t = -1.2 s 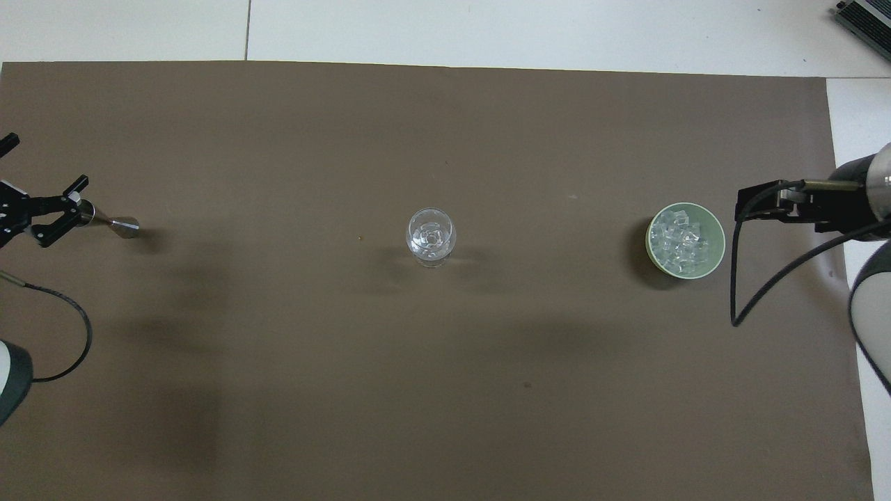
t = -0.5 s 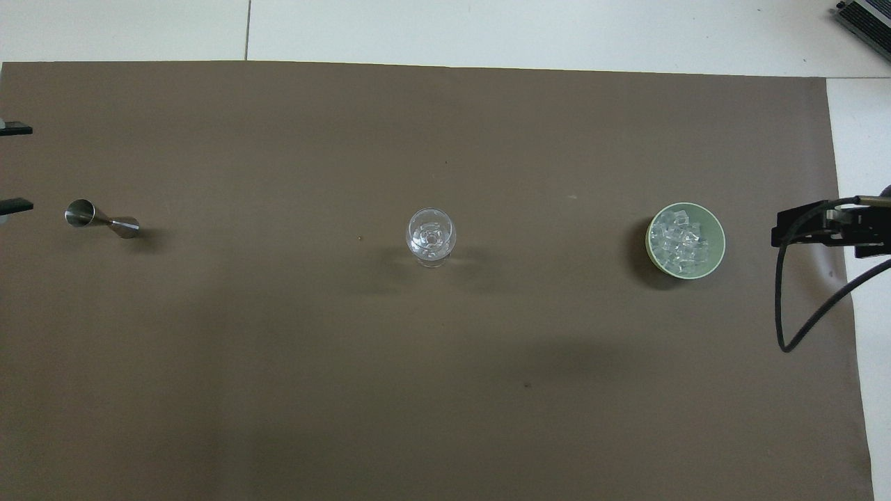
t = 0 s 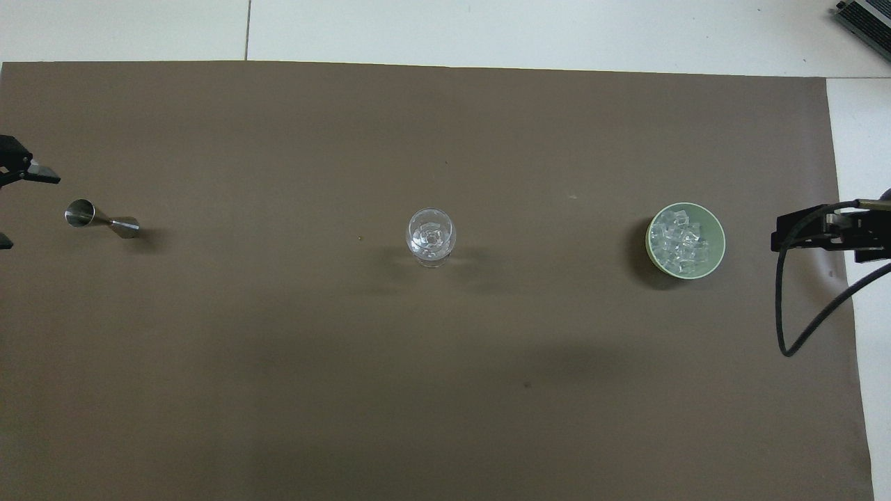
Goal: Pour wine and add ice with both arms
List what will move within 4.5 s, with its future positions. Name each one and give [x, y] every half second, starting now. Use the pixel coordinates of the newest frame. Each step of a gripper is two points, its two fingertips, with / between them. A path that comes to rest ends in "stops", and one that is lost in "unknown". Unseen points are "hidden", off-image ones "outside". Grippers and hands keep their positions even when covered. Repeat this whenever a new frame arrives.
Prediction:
robot's left gripper: [49, 178]/[5, 238] [42, 194]/outside [50, 198]/outside [43, 199]/outside [66, 202]/outside [56, 206]/outside [52, 214]/outside [62, 226]/outside [67, 228]/outside [57, 228]/outside

